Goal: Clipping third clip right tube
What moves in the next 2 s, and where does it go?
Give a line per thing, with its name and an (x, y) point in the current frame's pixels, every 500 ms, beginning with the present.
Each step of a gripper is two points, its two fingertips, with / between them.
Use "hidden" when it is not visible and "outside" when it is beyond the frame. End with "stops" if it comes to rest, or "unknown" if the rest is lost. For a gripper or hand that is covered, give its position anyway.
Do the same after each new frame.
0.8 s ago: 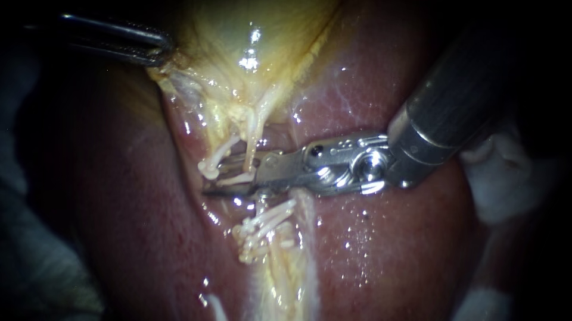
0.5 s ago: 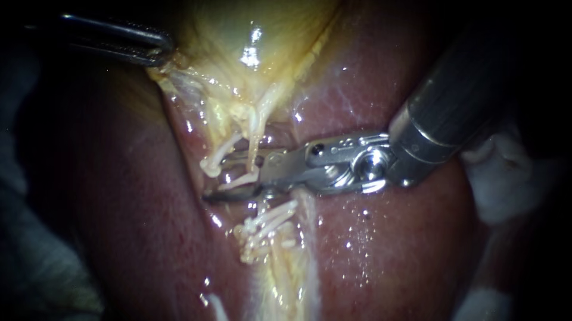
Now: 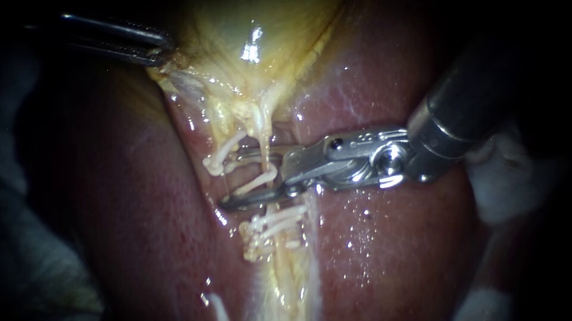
white surgical clip: (251, 175) (265, 177) (262, 171) (258, 164) (251, 160)
right gripper: (219, 205)/(224, 159) (235, 208)/(233, 165) (232, 196)/(227, 159) (228, 185)/(221, 155) (220, 177)/(216, 156)

